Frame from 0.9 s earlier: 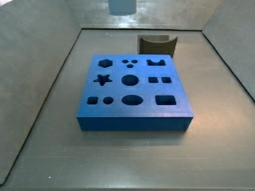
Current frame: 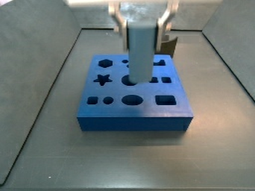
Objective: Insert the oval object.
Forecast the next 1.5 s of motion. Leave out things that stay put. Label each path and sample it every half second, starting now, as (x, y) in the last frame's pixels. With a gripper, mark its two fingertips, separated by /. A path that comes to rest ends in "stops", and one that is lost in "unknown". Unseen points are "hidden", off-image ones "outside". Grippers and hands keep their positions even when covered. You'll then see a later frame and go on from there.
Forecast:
gray-blue oval peg: (141, 53) (130, 73) (130, 84) (133, 92)
robot gripper: (126, 50)/(157, 51) (115, 71)/(144, 72) (117, 83)/(143, 83) (121, 92)/(146, 93)

